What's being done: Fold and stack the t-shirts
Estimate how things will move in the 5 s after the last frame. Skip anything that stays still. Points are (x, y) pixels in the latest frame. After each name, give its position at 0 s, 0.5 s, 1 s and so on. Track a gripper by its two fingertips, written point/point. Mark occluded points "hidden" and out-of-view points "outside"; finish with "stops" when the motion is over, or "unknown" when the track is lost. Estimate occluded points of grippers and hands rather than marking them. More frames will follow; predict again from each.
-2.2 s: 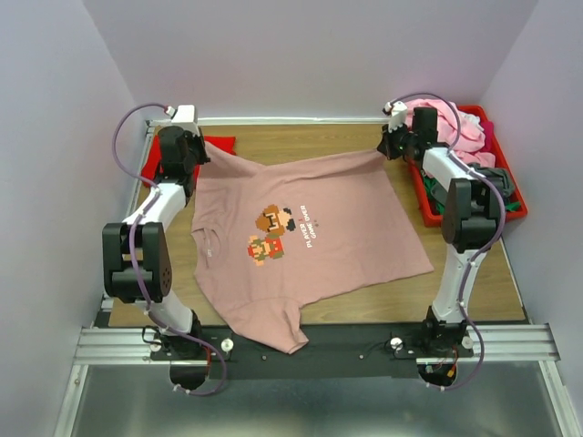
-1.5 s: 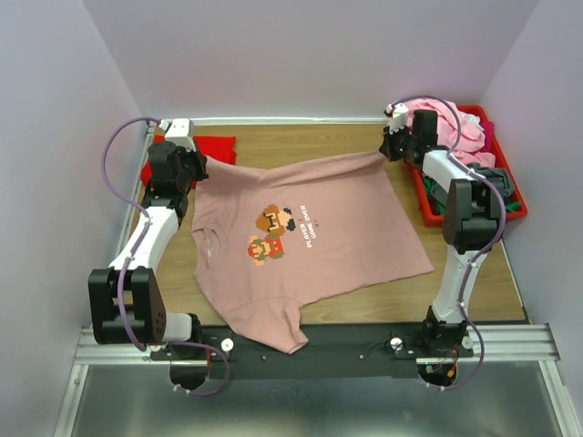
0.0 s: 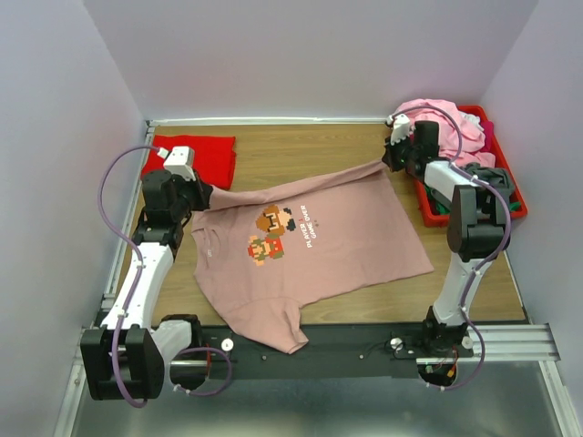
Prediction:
robot's left gripper: (211, 186)/(211, 186) (213, 190)/(213, 190) (217, 195)/(217, 195) (225, 202)/(225, 202) (228, 211)/(228, 211) (223, 199)/(239, 198) (232, 206)/(247, 206) (230, 213)/(240, 213) (239, 215)/(239, 215) (258, 218)/(258, 218) (281, 229)/(291, 231)
robot's right gripper: (383, 159)/(383, 159) (384, 163)/(384, 163) (386, 163)/(386, 163) (387, 160)/(395, 155) (386, 164)/(396, 158) (378, 171)/(389, 162) (371, 192)/(381, 181) (372, 192)/(382, 181) (373, 191)/(383, 181) (373, 191)/(383, 181) (378, 190)/(388, 180)

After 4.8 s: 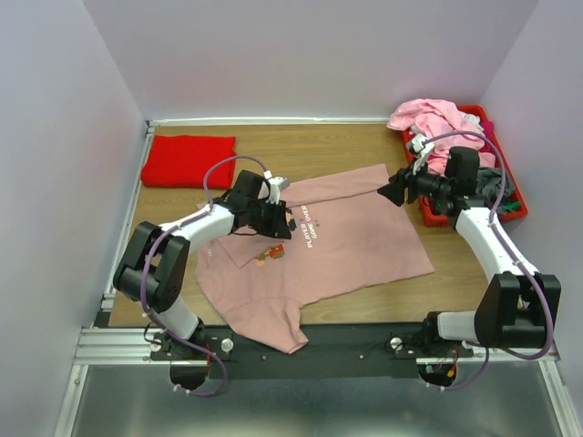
robot's left gripper: (285, 234)/(290, 235) (245, 194)/(271, 199) (207, 215)/(228, 203) (192, 215)/(214, 203) (179, 207)/(194, 197) (197, 206)/(203, 202) (193, 207)/(193, 207) (172, 197)/(189, 185) (173, 211)/(189, 199) (175, 208)/(191, 198) (180, 212)/(194, 204)
robot's right gripper: (378, 190)/(388, 180) (373, 201)/(387, 182) (347, 265)/(342, 236) (339, 271)/(335, 242) (343, 258)/(343, 230) (343, 257)/(344, 229) (344, 257)/(345, 229) (351, 232)/(362, 210) (355, 176)/(374, 166) (365, 174)/(384, 169) (364, 173)/(382, 168)

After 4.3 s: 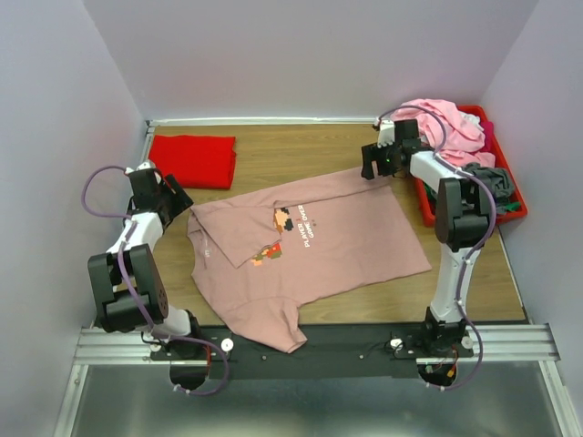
pink t-shirt with pixel-art print: (296, 246) (296, 246) (296, 246) (296, 246) (296, 246) (294, 242) (291, 229) (287, 216) (284, 206) stops
robot's left gripper: (173, 210)/(190, 199) (180, 210)/(193, 202) (183, 216)/(196, 208) (186, 221)/(199, 213) (195, 218)/(195, 218) (190, 202)/(190, 202) (187, 195)/(187, 195) (184, 176)/(184, 176) (171, 152)/(180, 148) (167, 133)/(188, 130) (249, 228)/(260, 228)
robot's right gripper: (362, 175)/(381, 169) (365, 174)/(383, 169) (367, 172)/(380, 169) (369, 171)/(379, 169) (373, 170)/(374, 170) (373, 170)/(373, 170) (374, 163)/(374, 163) (374, 138)/(374, 138) (363, 134)/(382, 129) (362, 137)/(380, 124) (359, 230)/(362, 204)

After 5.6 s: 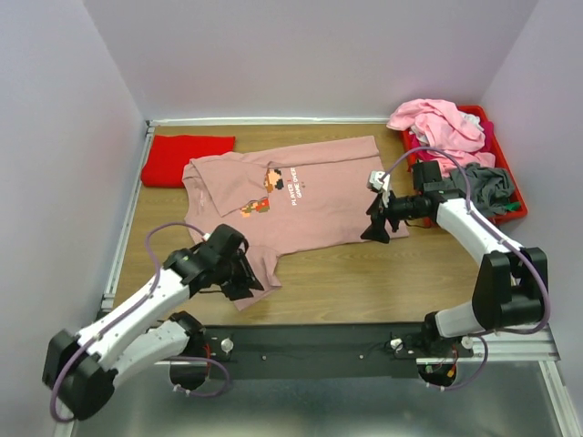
robot's left gripper: (253, 294)/(262, 288) (249, 309)/(261, 302) (258, 286)/(270, 283) (291, 238)/(307, 251) (257, 252)/(282, 265) (275, 205)/(286, 235) (262, 298)/(251, 314) (264, 299)/(255, 310) (259, 293)/(247, 309) stops
robot's right gripper: (361, 236)/(366, 214) (361, 237)/(367, 215) (362, 237)/(368, 215) (362, 237)/(368, 216) (374, 237)/(381, 218) (372, 241)/(376, 221) (370, 244)/(374, 223) (370, 245)/(373, 225) (369, 245)/(373, 224) stops

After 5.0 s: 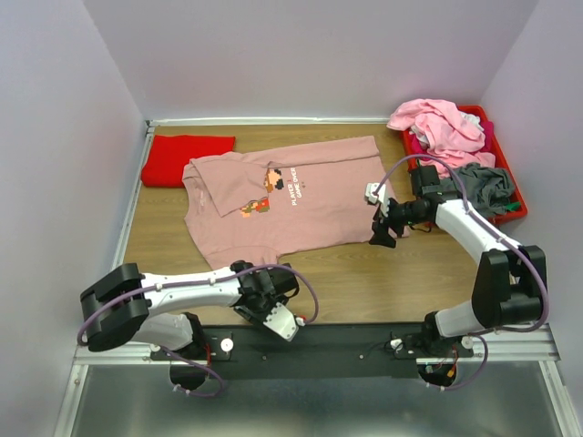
pink t-shirt with pixel-art print: (284, 206) (284, 206) (284, 205) (285, 204) (286, 203) (286, 203) (286, 202) (286, 199) (287, 196) stops
robot's left gripper: (259, 296)/(248, 310) (255, 300)/(251, 305) (260, 298)/(260, 298) (262, 283)/(262, 283) (266, 267)/(266, 267) (266, 265)/(266, 265) (267, 262)/(267, 262) (260, 254)/(260, 254) (255, 235)/(255, 235) (250, 219)/(250, 219) (247, 215)/(247, 215)
robot's right gripper: (369, 242)/(373, 220) (370, 240)/(374, 217) (370, 241)/(374, 218) (377, 242)/(382, 219) (388, 242)/(393, 222) (395, 238)/(399, 221) (399, 232)/(399, 232) (397, 215)/(397, 215) (395, 199)/(395, 199) (394, 193)/(394, 193) (397, 217)/(397, 217)

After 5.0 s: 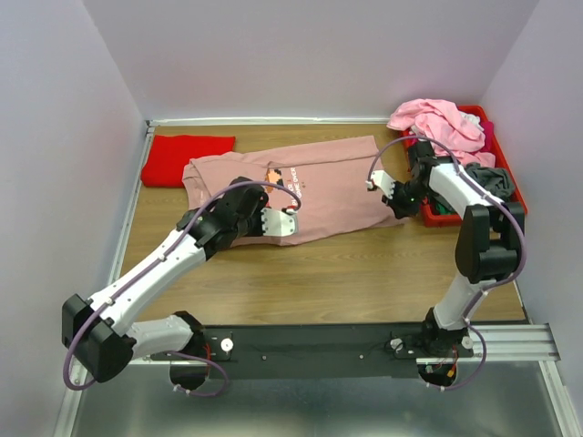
robot's left gripper: (247, 215)/(247, 215) (239, 206)/(239, 206) (234, 194)/(234, 194) (236, 176)/(236, 176) (233, 171)/(233, 171) (232, 173)/(232, 173) (231, 178)/(231, 178) stops
robot's right gripper: (397, 217)/(397, 217) (397, 214)/(397, 214) (395, 206)/(395, 206) (393, 197)/(393, 197) (391, 187)/(391, 187) (389, 181)/(389, 181) (388, 178)/(388, 178) (386, 179)/(386, 179) (385, 174)/(385, 174) (383, 174)/(383, 174) (381, 171)/(381, 171)

